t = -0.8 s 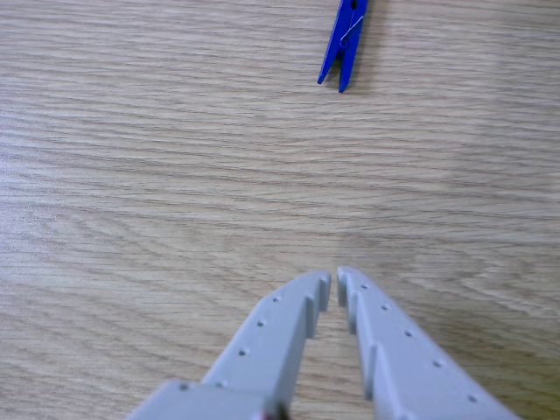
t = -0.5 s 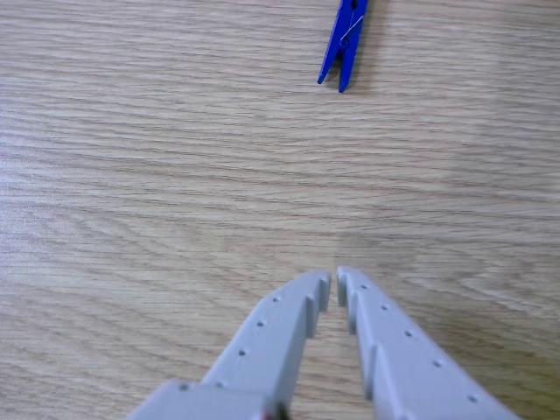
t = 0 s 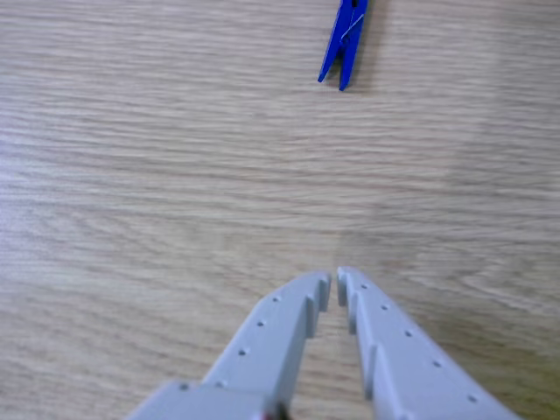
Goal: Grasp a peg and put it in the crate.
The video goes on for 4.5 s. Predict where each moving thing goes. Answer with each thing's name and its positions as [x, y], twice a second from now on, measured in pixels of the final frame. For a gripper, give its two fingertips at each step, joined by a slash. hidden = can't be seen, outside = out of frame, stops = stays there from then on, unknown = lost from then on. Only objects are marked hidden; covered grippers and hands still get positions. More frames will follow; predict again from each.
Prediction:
blue clothes peg: [345, 33] [354, 0] [331, 198] [320, 213] [303, 249] [323, 286] stops
white robot gripper: [328, 273]/[340, 269] [328, 273]/[339, 269] [271, 270]/[341, 271] [251, 268]/[339, 271] [251, 267]/[342, 270] [301, 270]/[344, 271] stops

